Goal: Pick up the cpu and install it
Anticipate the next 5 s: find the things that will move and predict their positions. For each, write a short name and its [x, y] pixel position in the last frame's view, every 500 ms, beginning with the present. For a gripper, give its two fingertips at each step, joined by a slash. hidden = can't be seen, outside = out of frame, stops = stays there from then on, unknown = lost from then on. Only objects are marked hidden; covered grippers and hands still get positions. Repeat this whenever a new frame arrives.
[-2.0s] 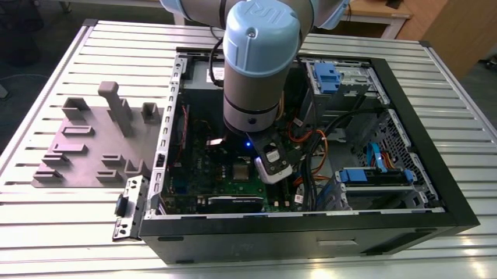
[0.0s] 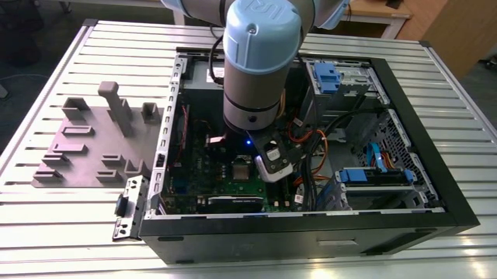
gripper: [256, 172]/[234, 171] [256, 172]/[234, 171] [256, 171]/[234, 171] [256, 169]/[234, 169] [253, 169]/[238, 169] [248, 169]/[242, 169] [245, 169]/[245, 169] stops

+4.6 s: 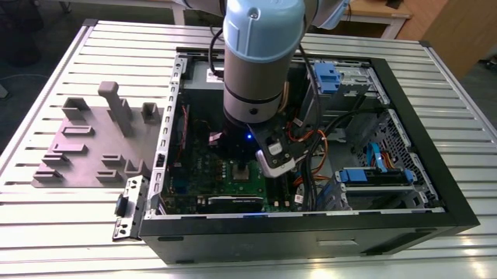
gripper: [245, 168]/[245, 168] [246, 166]/[245, 166] [246, 164]/[246, 164] [246, 161]/[246, 161] stops

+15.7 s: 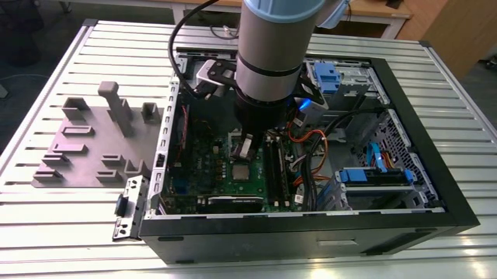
gripper: [253, 159]/[253, 159] [253, 159]/[253, 159] [253, 158]/[253, 158] [253, 151]/[253, 152] [253, 152]/[253, 152] [255, 152]/[255, 152] stops

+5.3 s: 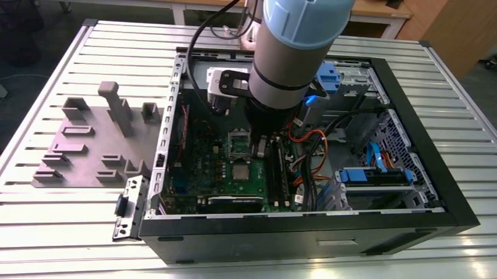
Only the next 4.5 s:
gripper: [258, 149]/[258, 149] [260, 146]/[260, 146] [261, 146]/[261, 146] [263, 145]/[263, 145] [264, 143]/[264, 143] stops

